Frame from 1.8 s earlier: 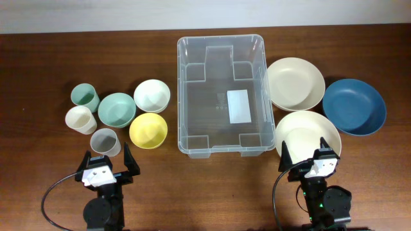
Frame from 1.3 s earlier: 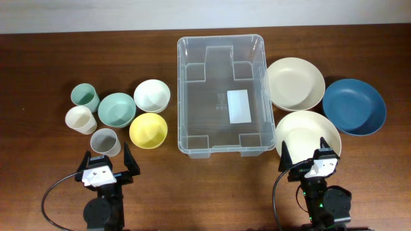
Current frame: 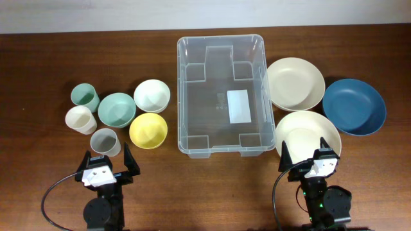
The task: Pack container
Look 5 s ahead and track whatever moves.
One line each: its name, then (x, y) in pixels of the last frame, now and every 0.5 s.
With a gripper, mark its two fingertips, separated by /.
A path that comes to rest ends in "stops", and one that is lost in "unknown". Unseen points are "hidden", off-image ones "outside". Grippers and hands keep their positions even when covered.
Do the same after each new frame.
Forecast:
robot's right gripper: (284, 142)/(319, 139) (284, 142)/(319, 139) (284, 142)/(319, 139) (284, 142)/(319, 139) (290, 139)/(326, 139) (326, 125)/(370, 132) (326, 120)/(373, 120) (357, 120)/(390, 134) (340, 134)/(360, 152) (320, 140)/(344, 154) (316, 146)/(337, 162)

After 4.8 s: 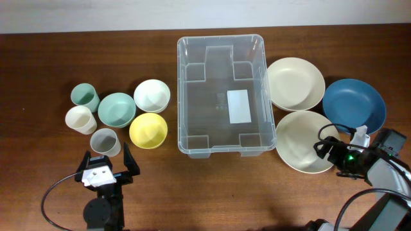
large cream bowl: (308, 142) (308, 142) (308, 142) (305, 142) (310, 142) (320, 128) (285, 100) (239, 68) (217, 70) (214, 71) (218, 79)
robot's right gripper: (315, 146)/(338, 161) (318, 146)/(339, 164) (322, 148)/(332, 157) (324, 156)/(324, 156) (336, 158)/(336, 158) (344, 142)/(344, 142) (342, 92)/(342, 93) (261, 68)/(261, 68) (239, 62)/(240, 62) (240, 55)/(240, 55) (229, 64)/(248, 59)

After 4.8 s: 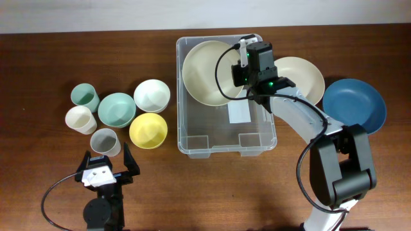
large cream bowl: (215, 73) (223, 88) stops
large blue bowl: (354, 107) (354, 107) (354, 107) (354, 107) (354, 107) (353, 107) (368, 95) (348, 87) (295, 87) (243, 88) (222, 88)
robot's right gripper: (238, 62)/(240, 62) (235, 59)/(257, 53) (359, 71)/(386, 86) (375, 112)/(389, 137) (367, 115)/(379, 133) (370, 125)/(370, 127) (379, 126)/(379, 126) (336, 55)/(337, 55) (256, 57)/(256, 57) (241, 63)/(257, 63) (304, 53)/(329, 63)

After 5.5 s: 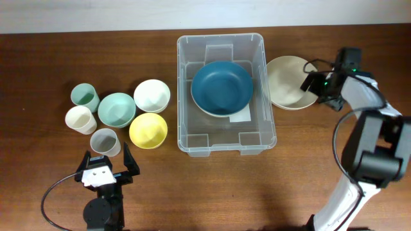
large beige bowl: (292, 83) (318, 76) (302, 69) (235, 69) (222, 87) stops
robot's left gripper: (89, 151)/(125, 143) (89, 151)/(125, 143) (89, 151)/(125, 143) (89, 151)/(125, 143) (89, 151)/(125, 143) (89, 151)/(125, 143) (89, 151)/(125, 143) (76, 146)/(114, 136) (62, 77)/(105, 68) (81, 73)/(118, 66) (69, 78)/(101, 66)
robot's right gripper: (303, 88)/(327, 101) (314, 96)/(314, 96) (369, 57)/(369, 57) (254, 70)/(254, 70) (251, 55)/(277, 51) (378, 53)/(410, 68) (379, 55)/(410, 72) stops

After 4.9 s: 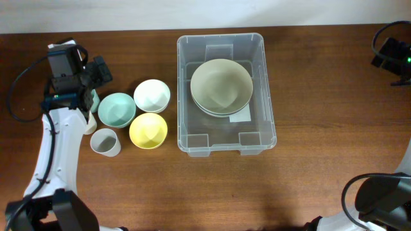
green cup: (85, 98) hidden hidden hidden hidden (220, 98) hidden hidden hidden (248, 129) (248, 129)
robot's left gripper: (67, 77)/(100, 64) (78, 91)/(108, 79) (88, 95)/(106, 88) (95, 84)/(95, 84) (117, 46)/(118, 46) (228, 106)/(228, 106) (254, 142)/(255, 142) (254, 137)/(254, 137) (252, 129)/(258, 139) (233, 85)/(247, 97) (101, 87)/(124, 76)

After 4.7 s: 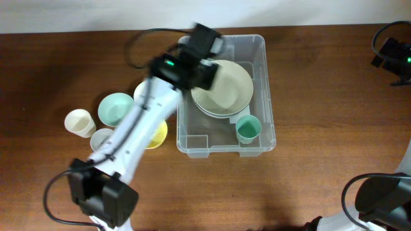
cream cup: (80, 123) (80, 123) (80, 123) (80, 125) (79, 126) (78, 127) (76, 109) (131, 80) (217, 77) hidden hidden
robot's left gripper: (183, 67)/(204, 73) (63, 102)/(81, 84) (70, 125)/(84, 107) (78, 121)/(85, 111) (80, 118)/(84, 113) (80, 120)/(85, 113) (83, 116)/(84, 116) (131, 52)/(131, 52) (245, 100)/(246, 101) (252, 121)/(253, 121) (257, 129)/(257, 130)

